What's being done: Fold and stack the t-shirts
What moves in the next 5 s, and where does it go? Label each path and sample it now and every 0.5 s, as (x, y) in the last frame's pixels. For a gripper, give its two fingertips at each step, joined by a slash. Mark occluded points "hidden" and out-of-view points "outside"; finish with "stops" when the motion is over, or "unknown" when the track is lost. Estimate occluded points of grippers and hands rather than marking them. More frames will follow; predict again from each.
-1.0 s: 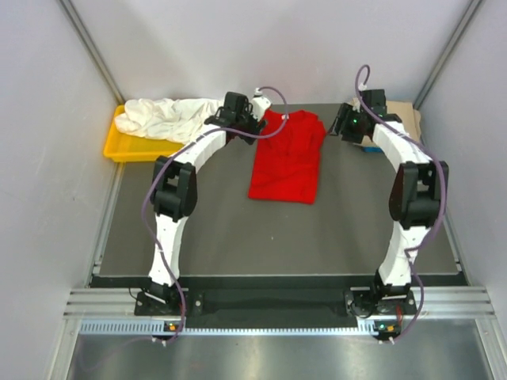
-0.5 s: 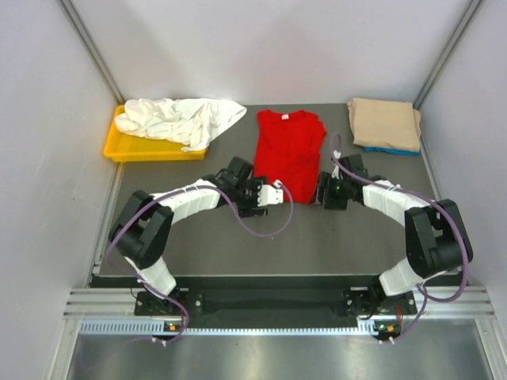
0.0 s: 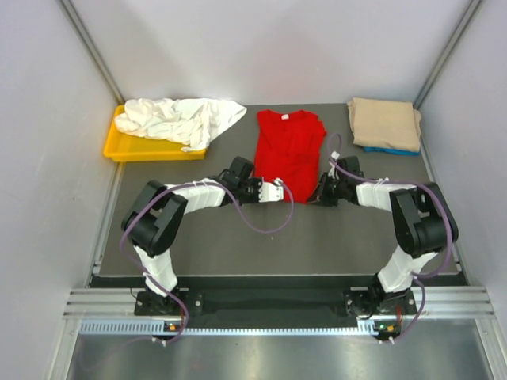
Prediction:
red t-shirt: (288, 156) (285, 191) (284, 187) (284, 183) (284, 182) (284, 182) (282, 181) (303, 154) (330, 130) (364, 117) (385, 115)
robot's left gripper: (257, 195)/(257, 195) (243, 225)/(243, 225) (239, 210)/(239, 210) (255, 157)/(255, 157) (251, 141)/(260, 155) (228, 155)/(244, 169) (238, 167)/(252, 179) (223, 160)/(239, 171) (214, 157)/(230, 170) (213, 159)/(228, 172) (210, 159)/(226, 172)
robot's right gripper: (308, 201)/(309, 201) (310, 238)/(311, 238) (311, 224)/(311, 224) (317, 171)/(317, 171) (319, 164)/(327, 169) (305, 182)/(324, 191) (303, 181)/(310, 185) (316, 153)/(317, 154) (350, 110)/(351, 110) (387, 103)/(388, 103) (409, 99)/(409, 99)

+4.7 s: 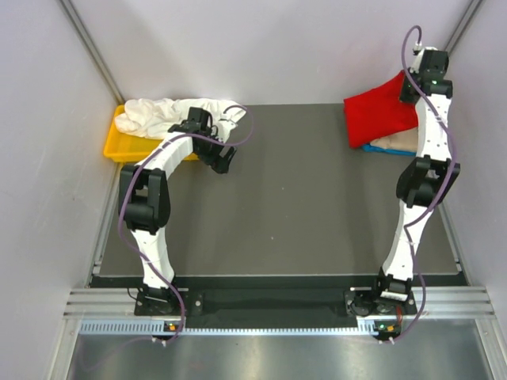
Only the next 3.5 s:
red t-shirt: (382, 112) (388, 118) (391, 123) stops
robot's left gripper: (211, 159)/(227, 172) (209, 160)/(225, 173) (209, 163)/(225, 176) (207, 169)/(222, 183) (205, 174)/(221, 188) (178, 198)/(200, 209) (167, 215)/(191, 225) unknown
robot's right gripper: (403, 98)/(404, 98) (417, 113)/(418, 113) (408, 123)/(433, 130) (389, 109)/(392, 109) (370, 131)/(390, 134) (350, 159)/(379, 163) (338, 211)/(363, 216) unknown

